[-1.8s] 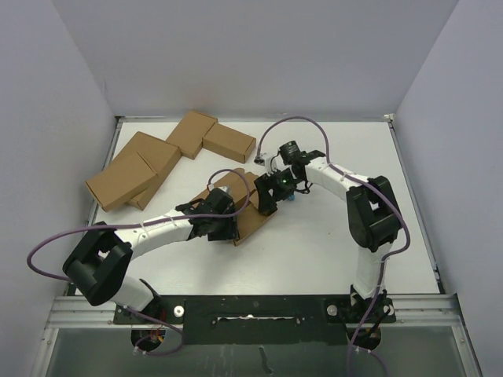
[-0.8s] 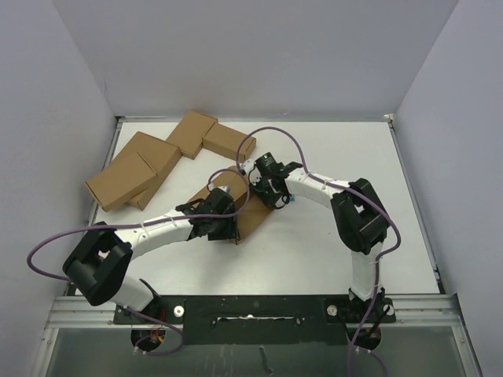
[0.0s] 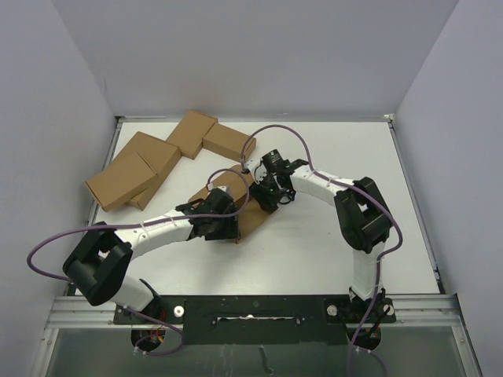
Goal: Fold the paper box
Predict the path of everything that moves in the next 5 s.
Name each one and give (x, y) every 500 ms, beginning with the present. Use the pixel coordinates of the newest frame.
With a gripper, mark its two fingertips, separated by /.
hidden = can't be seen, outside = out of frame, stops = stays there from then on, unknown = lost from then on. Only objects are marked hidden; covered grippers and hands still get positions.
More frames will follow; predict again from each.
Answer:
small blue toy car: (288, 192) (288, 192) (288, 192) (288, 192) (288, 192) (289, 184) (267, 189) (248, 207) hidden hidden (249, 214)
robot's left gripper: (222, 237)/(238, 236) (219, 233)/(238, 232) (209, 225)/(229, 224) (202, 229)/(222, 227) (198, 230)/(218, 228) (197, 230)/(217, 228) (195, 231)/(216, 228) (193, 233)/(213, 230) (192, 234)/(213, 231) (195, 236)/(215, 233) (193, 230)/(215, 226)
robot's right gripper: (264, 208)/(272, 198) (262, 202)/(272, 188) (284, 184)/(298, 170) (281, 196)/(294, 183) (282, 195)/(290, 187) (284, 191)/(291, 184) (259, 186)/(263, 177) (248, 214)/(250, 205) (247, 220)/(249, 211) (246, 223)/(250, 207) (252, 198)/(256, 182)

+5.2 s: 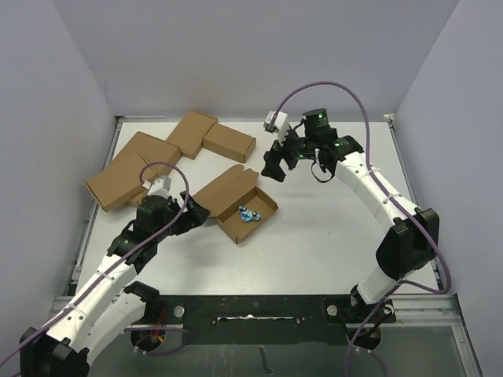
brown folding cardboard box: (237, 204) (237, 204) (237, 204) (236, 204) (236, 205) (239, 207) (243, 208) (246, 208) (246, 208) (247, 204) (247, 193)
small blue toy car: (249, 214) (249, 214) (249, 214) (249, 214) (249, 220) (249, 227) (250, 229) (251, 231) (251, 232) (254, 228) (253, 217)
robot's left gripper: (189, 219)/(208, 212) (187, 218)/(194, 205) (192, 217)/(197, 205) (197, 209)/(198, 204) (199, 205)/(199, 204) (208, 194)/(209, 193) (210, 194)/(211, 194) (211, 193)/(212, 193) (211, 193)/(212, 193) (211, 193)/(213, 193) (216, 180)/(217, 180)
robot's right gripper: (261, 174)/(272, 150) (268, 177)/(277, 163) (268, 175)/(276, 162) (269, 174)/(277, 161) (272, 175)/(281, 163) (280, 181)/(289, 173) (280, 189)/(287, 185) (279, 188)/(282, 186) (278, 189)/(279, 188) (278, 187)/(278, 187) (278, 175)/(279, 174)

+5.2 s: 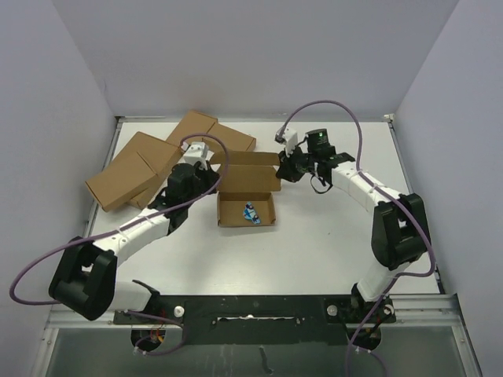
brown folding cardboard box: (247, 188) (246, 184) (246, 183) (247, 185) (247, 189) (246, 193) (245, 198) (245, 204) (246, 208) stops
small blue toy car: (251, 213) (258, 205) (261, 201) (262, 201) (261, 205) (259, 208) (259, 211) stops
robot's left gripper: (217, 174)/(218, 174) (216, 172)/(217, 172) (215, 173)/(217, 173) (217, 176)/(218, 176) (217, 179)/(218, 179) (216, 186)/(218, 185) (217, 191)/(219, 191) (218, 201)/(219, 201) (218, 205)/(219, 205) stops
robot's right gripper: (276, 175)/(277, 174) (271, 170)/(272, 168) (266, 165)/(267, 164) (268, 169)/(269, 168) (268, 174)/(269, 173) (267, 179)/(268, 178) (267, 185)/(268, 183) (267, 192)/(269, 190) (270, 199)/(272, 197) (268, 204)/(274, 198) (275, 214)/(285, 197)

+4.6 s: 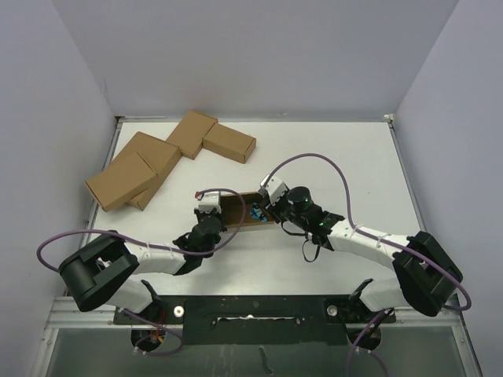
robot's left gripper: (217, 207)/(219, 207) (217, 207)/(219, 207) (217, 207)/(219, 207) (218, 208)/(219, 208) (217, 208)/(219, 208) (211, 211)/(221, 212) (203, 214)/(218, 218) (208, 209)/(218, 208) (212, 213)/(222, 212) stops
robot's right gripper: (268, 205)/(276, 196) (278, 217)/(287, 198) (280, 218)/(280, 192) (263, 211)/(261, 192) (259, 197)/(258, 193) (262, 207)/(261, 205) (262, 214)/(262, 212) (263, 223)/(262, 217) (270, 235)/(265, 216) (278, 204)/(285, 186) (271, 201)/(281, 200)

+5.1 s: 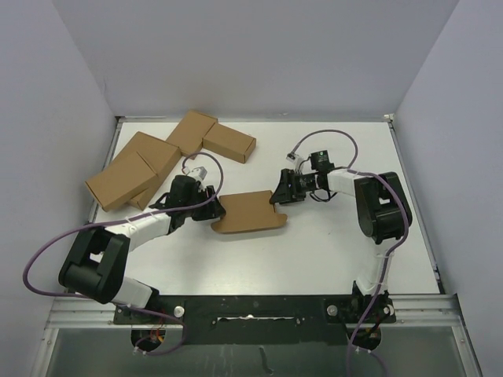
robot's left gripper: (214, 213)/(224, 212) (207, 217)/(224, 210) (212, 216)/(227, 205) (216, 214)/(230, 202) (220, 209)/(232, 198) (222, 210)/(233, 198) (227, 207)/(233, 199) (227, 207)/(233, 198) (226, 208)/(231, 198) stops
robot's right gripper: (270, 201)/(279, 202) (272, 202)/(276, 204) (275, 202)/(277, 204) (276, 202)/(278, 205) (277, 202)/(280, 204) (277, 202)/(280, 204) (277, 201)/(280, 204) (283, 194)/(289, 197) (281, 201)/(287, 175) (263, 225)/(260, 194) (256, 218)/(254, 197)

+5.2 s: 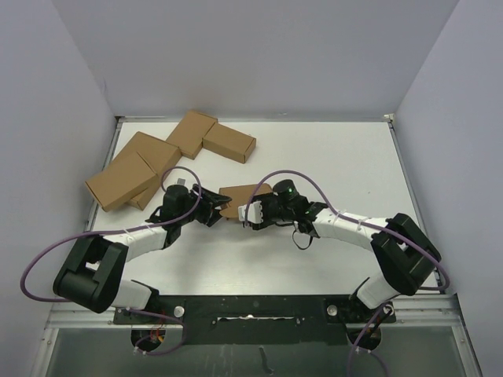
brown folding cardboard box: (248, 203) (248, 202) (249, 201) (249, 200) (250, 200) (251, 198) (258, 192) (274, 185) (274, 197) (275, 209) (276, 211)
robot's left gripper: (226, 210)/(230, 199) (227, 210)/(231, 199) (228, 210)/(231, 199) (227, 211)/(230, 199) (226, 211)/(228, 198) (225, 210)/(228, 190) (210, 200)/(216, 181) (210, 205)/(223, 196) (215, 213)/(228, 205) (219, 217)/(233, 211) (215, 220)/(231, 214)
robot's right gripper: (255, 213)/(254, 201) (255, 206)/(255, 202) (254, 216)/(251, 196) (248, 221)/(244, 198) (247, 212)/(245, 200) (249, 208)/(249, 196) (256, 201)/(258, 189) (274, 185)/(279, 177) (277, 192)/(279, 195) (276, 200)/(281, 207) (292, 195)/(303, 200)

